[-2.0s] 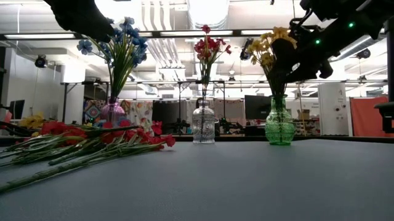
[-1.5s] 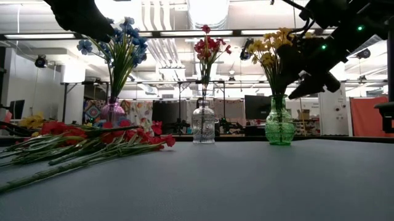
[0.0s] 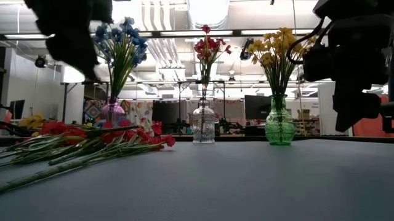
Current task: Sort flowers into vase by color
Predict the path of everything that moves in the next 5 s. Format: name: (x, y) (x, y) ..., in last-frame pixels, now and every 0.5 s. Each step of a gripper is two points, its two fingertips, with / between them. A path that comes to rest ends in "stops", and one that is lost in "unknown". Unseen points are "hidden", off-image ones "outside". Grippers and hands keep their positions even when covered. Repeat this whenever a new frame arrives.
red flower bunch: (42, 144) (42, 144) (42, 144) (42, 144) (56, 107) (69, 70) (83, 34) (145, 19) (193, 8) (187, 14) (181, 19)
red flower bunch: (98, 155) (98, 155) (98, 155) (98, 155) (113, 158) (128, 160) (143, 163) stops
blue flower bunch: (54, 142) (54, 142) (54, 142) (54, 142) (71, 143) (89, 144) (106, 145) stops
yellow flower bunch: (28, 134) (28, 134) (28, 134) (28, 134) (49, 135) (70, 137) (91, 139) (89, 141) stops
robot's left gripper: (98, 79)/(99, 65) (58, 94)/(55, 82) (8, 93)/(31, 90) outside/(16, 152) outside outside outside outside (205, 13)/(205, 13) (173, 15)/(173, 15) (175, 6)/(175, 6)
robot's right gripper: (338, 108)/(340, 127) (338, 109)/(338, 126) (338, 110)/(333, 126) (338, 111)/(333, 126) (341, 111)/(334, 125) (339, 112)/(331, 125) (333, 113)/(327, 125) (313, 109)/(308, 119) (283, 66)/(276, 80) (261, 36)/(254, 49) (252, 22)/(245, 36)

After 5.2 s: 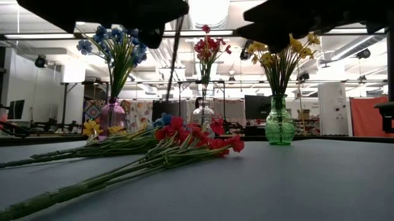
red flower bunch: (179, 21) (185, 25) (192, 28) (201, 29) (212, 26) (212, 29) (210, 33) (207, 38) (205, 44) (203, 49) (203, 57)
robot's left gripper: (186, 8)/(186, 8) (196, 12)/(196, 12) (201, 23)/(201, 23) (202, 25)/(202, 25) (193, 40)/(193, 29) (165, 19)/(166, 9) (165, 24)/(164, 20) (159, 33)/(159, 31) (154, 39)/(155, 39) stops
robot's right gripper: (246, 18)/(239, 32) (218, 20)/(219, 31) outside/(199, 2) outside outside (218, 5)/(218, 5) (213, 19)/(213, 19) (200, 26)/(200, 26) (204, 32)/(204, 32) (202, 39)/(202, 39) (202, 44)/(203, 45)

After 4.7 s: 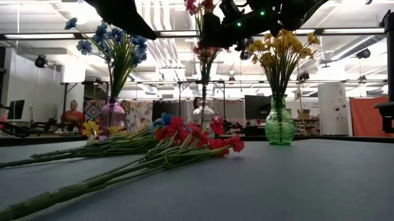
red flower bunch: (203, 52) (203, 60) (204, 68) stops
blue flower bunch: (106, 145) (106, 145) (106, 145) (106, 145) (106, 145) (106, 145) (106, 145) (106, 145) (104, 145) (99, 145) (91, 144)
yellow flower bunch: (87, 143) (87, 143) (87, 143) (87, 143) (87, 143) (87, 143) (87, 143) (87, 143) (84, 144) (74, 144) (64, 143)
robot's left gripper: (154, 38)/(155, 39) (155, 38)/(156, 38) (154, 38)/(156, 38) (150, 43)/(153, 40) (122, 67)/(125, 56) (53, 103)/(59, 95) (61, 136)/(70, 134) (83, 134)/(96, 133) (89, 145)/(104, 147) (74, 145)/(83, 149) (58, 124)/(63, 129)
robot's right gripper: (202, 42)/(202, 42) (202, 47)/(205, 48) (206, 53)/(216, 56) (215, 38)/(226, 45) (220, 15)/(228, 24) outside outside (276, 2)/(273, 23) (292, 32)/(291, 47) stops

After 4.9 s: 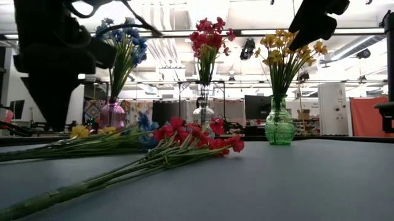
yellow flower bunch: (64, 143) (64, 143) (60, 142) (60, 142) (60, 142) (60, 141) (59, 140) (60, 140) (60, 140) (68, 120) (87, 69)
robot's left gripper: (56, 124)/(61, 129) (52, 135)/(57, 141) (23, 128)/(25, 137) (21, 134)/(19, 140) (49, 133)/(49, 138) (49, 132)/(49, 138) (33, 139)/(33, 149) (33, 138)/(37, 148) (33, 141)/(40, 151) (36, 149)/(43, 157) (39, 149)/(40, 150)
robot's right gripper: (291, 32)/(291, 48) (293, 37)/(293, 52) (291, 38)/(291, 52) (288, 35)/(288, 50) (285, 32)/(286, 48) (288, 40)/(288, 54) (288, 40)/(288, 54) (284, 36)/(285, 51) (284, 36)/(285, 51) (290, 38)/(288, 53) (314, 41)/(308, 57)

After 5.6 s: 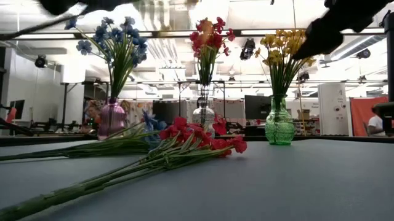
yellow flower bunch: (111, 7) (191, 0) (224, 1) (256, 11) (287, 22) (294, 34) (288, 42) (287, 42) (284, 45) (283, 50) (282, 51)
robot's left gripper: (108, 14)/(108, 14) outside outside outside outside outside (178, 19)/(185, 17) (170, 28)/(174, 28) (172, 27)/(174, 30) (171, 34)/(174, 39) (167, 42)/(169, 47)
robot's right gripper: (309, 41)/(296, 57) outside/(251, 2) outside outside (272, 18)/(273, 18) (295, 26)/(295, 26) (281, 35)/(281, 35) (280, 32)/(280, 32) (278, 42)/(279, 42) stops

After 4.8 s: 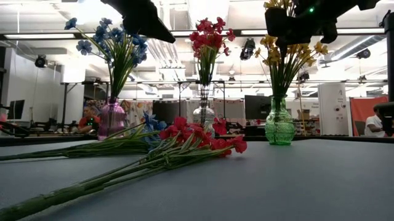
yellow flower bunch: (283, 50) (282, 52) (281, 52) (280, 53) (278, 56) (276, 57) (276, 55) (275, 52) (277, 55) (278, 61) (278, 68)
robot's right gripper: (277, 43)/(277, 43) (277, 44)/(277, 44) (278, 46)/(278, 46) (277, 49)/(277, 49) (273, 56)/(273, 56) (272, 58)/(273, 58) (270, 57)/(273, 57) (264, 52)/(272, 54) (269, 56)/(270, 56) (272, 61)/(272, 61) (271, 70)/(272, 70)

